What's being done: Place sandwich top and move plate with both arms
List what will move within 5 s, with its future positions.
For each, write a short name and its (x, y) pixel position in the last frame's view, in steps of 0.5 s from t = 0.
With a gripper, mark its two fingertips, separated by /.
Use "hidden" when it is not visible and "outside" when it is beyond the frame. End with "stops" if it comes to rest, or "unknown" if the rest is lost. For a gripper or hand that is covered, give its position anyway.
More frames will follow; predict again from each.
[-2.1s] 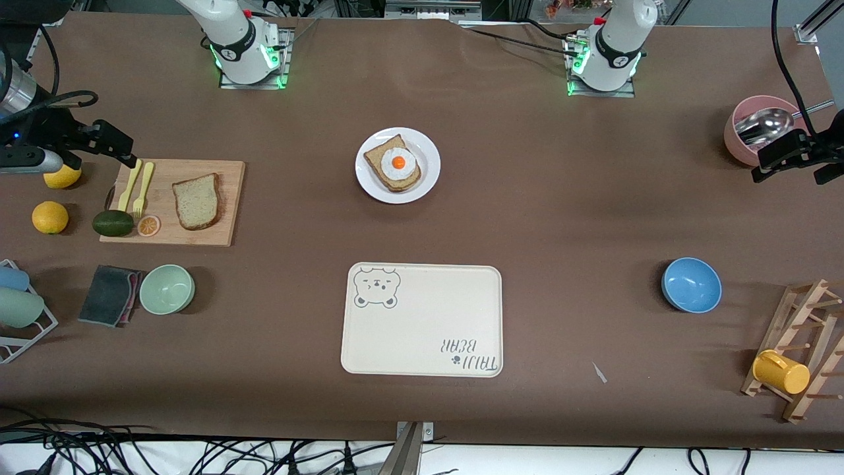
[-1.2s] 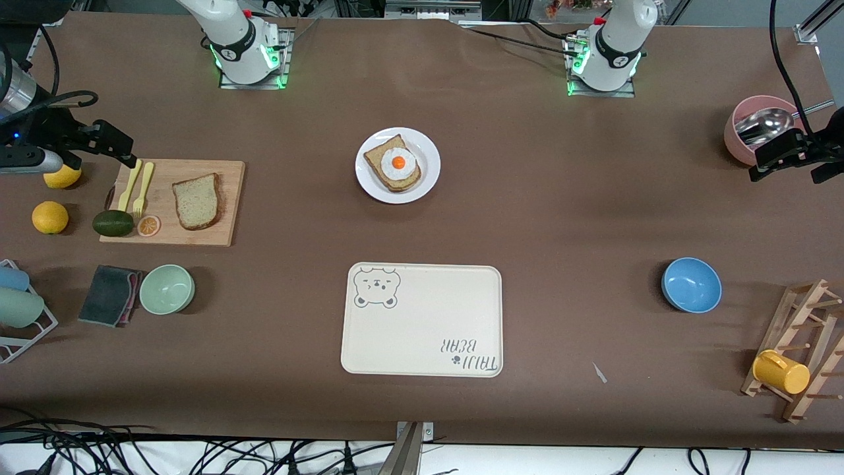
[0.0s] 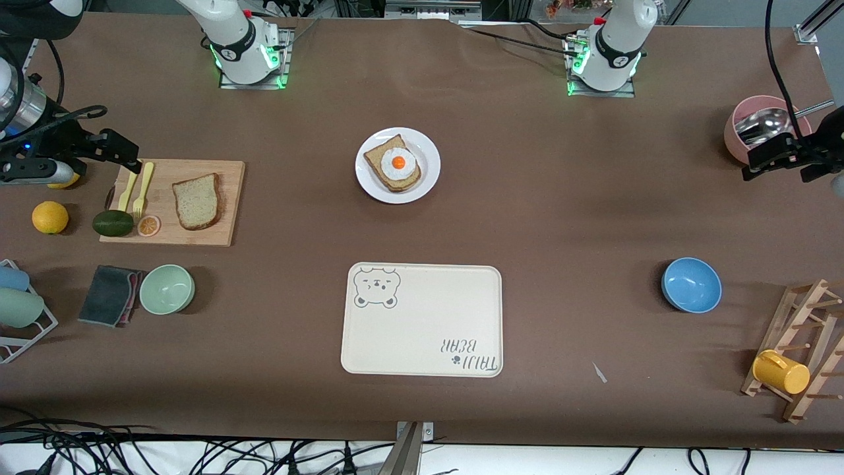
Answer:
plain bread slice: (196, 202) (196, 202) (196, 202) (196, 202) (196, 202) (196, 202) (196, 202) hidden (313, 161) (385, 161) hidden
robot's left gripper: (746, 174)/(801, 176) (727, 191)/(776, 192) (704, 209)/(748, 210) (674, 215)/(711, 218) (645, 219)/(676, 223) (632, 217)/(663, 224) (613, 212)/(635, 222) (604, 212)/(625, 222) (580, 209)/(599, 218) (576, 203)/(592, 215) (553, 204)/(567, 217)
robot's right gripper: (87, 170)/(137, 169) (96, 176)/(145, 175) (135, 201)/(178, 201) (178, 211)/(217, 215) (197, 210)/(228, 214) (207, 212)/(218, 213) (206, 215)/(209, 215) (234, 206)/(236, 206) (311, 179)/(313, 180) (378, 167)/(380, 168) (399, 176)/(401, 177)

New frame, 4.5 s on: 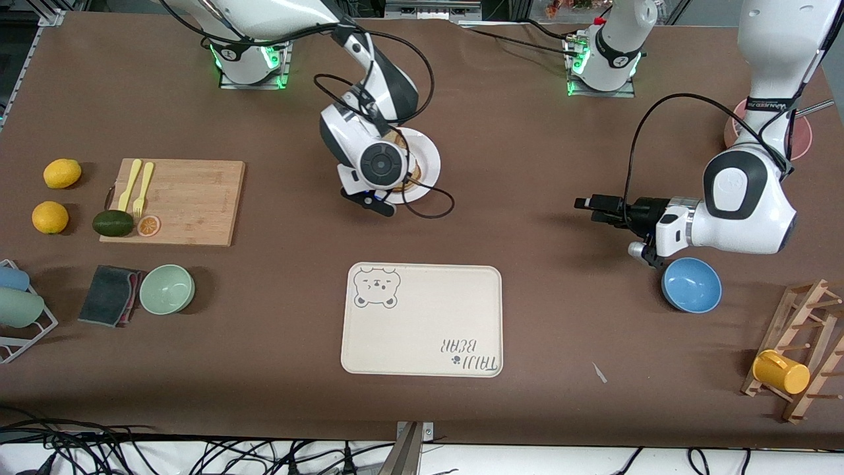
robot's left gripper: (575, 203)/(591, 215) (551, 204)/(565, 217) (552, 202)/(565, 218) (550, 200)/(559, 218) (507, 191)/(515, 208) (462, 185)/(475, 202) (438, 179)/(453, 195) (426, 174)/(439, 187) (418, 171)/(428, 183) (420, 175)/(424, 180) (422, 179)/(423, 179)
robot's right gripper: (382, 167)/(384, 168) (401, 176)/(402, 177) (401, 177)/(416, 184) (366, 197)/(402, 211) (257, 227)/(301, 230) (177, 229)/(226, 229) (95, 206)/(144, 208) (94, 186)/(144, 188) (87, 181)/(139, 182) (93, 183)/(143, 184) (99, 186)/(149, 187)

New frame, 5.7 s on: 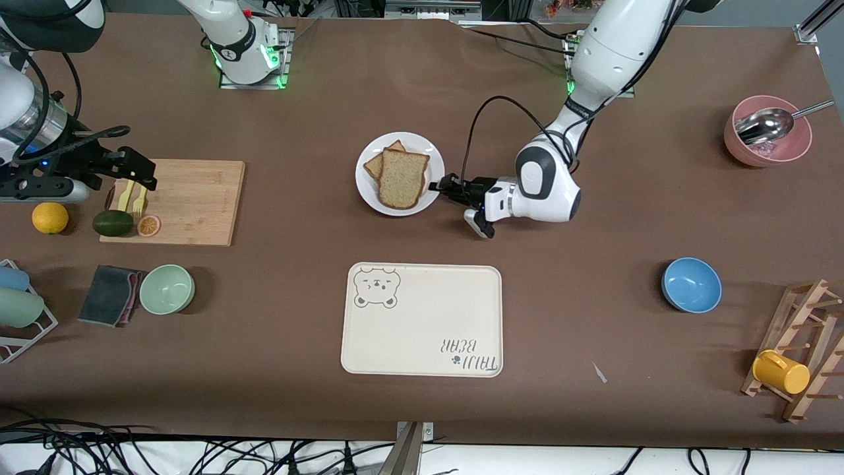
plain bread slice: (402, 179) (415, 201) (421, 237) (426, 274) (426, 292) (425, 304) (424, 316) stops
white plate: (400, 174) (409, 196) (415, 231) (421, 266) (421, 284) (420, 297) (418, 309) stops
toast with fried egg: (394, 170) (402, 192) (407, 227) (413, 262) (413, 281) (412, 294) (410, 308) stops
robot's left gripper: (428, 186)/(429, 187) (441, 207)/(442, 208) (455, 241)/(456, 241) (457, 271)/(458, 271) (457, 305)/(458, 305) (451, 309)/(452, 309) (452, 311)/(452, 311) (449, 312)/(454, 313) (458, 319)/(465, 320) (471, 326)/(479, 327) (491, 310)/(506, 310)

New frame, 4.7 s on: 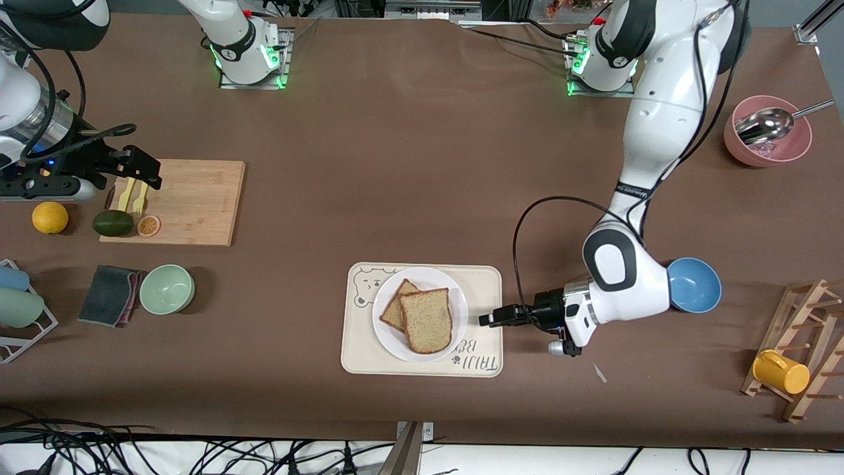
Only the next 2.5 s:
robot's left gripper: (477, 321)/(486, 323) (503, 295)/(528, 296) (584, 259)/(619, 262) (647, 234)/(688, 236) (715, 200)/(768, 199) (730, 151)/(786, 154)
robot's right gripper: (106, 185)/(157, 185) (96, 184)/(147, 184) (63, 165)/(115, 168) (68, 163)/(120, 164) (74, 159)/(126, 159) (73, 158)/(126, 158)

